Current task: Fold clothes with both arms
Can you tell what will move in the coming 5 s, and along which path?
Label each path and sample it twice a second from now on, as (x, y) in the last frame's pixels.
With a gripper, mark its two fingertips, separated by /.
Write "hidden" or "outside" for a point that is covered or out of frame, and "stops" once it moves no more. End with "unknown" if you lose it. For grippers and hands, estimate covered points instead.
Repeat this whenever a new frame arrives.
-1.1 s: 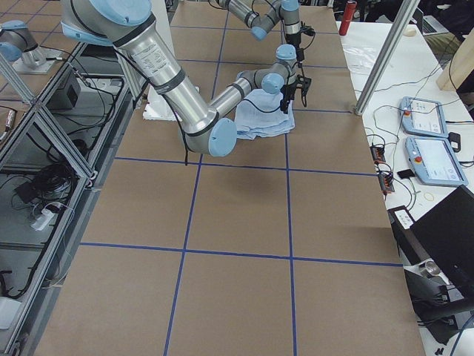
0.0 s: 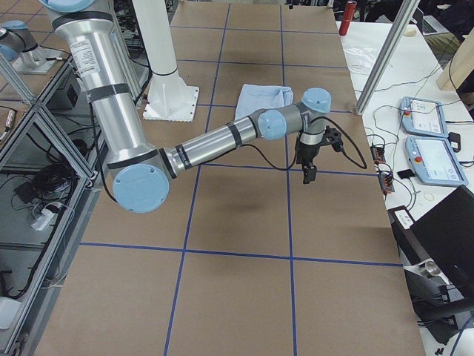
robot's left gripper: (293, 1)/(290, 9) outside outside/(271, 1) outside outside stops
robot's right gripper: (299, 164)/(305, 183) (279, 205)/(288, 228) (263, 222)/(269, 247) (262, 226)/(266, 252) (260, 228)/(262, 255) (252, 235)/(251, 262) (249, 237)/(245, 264) stops

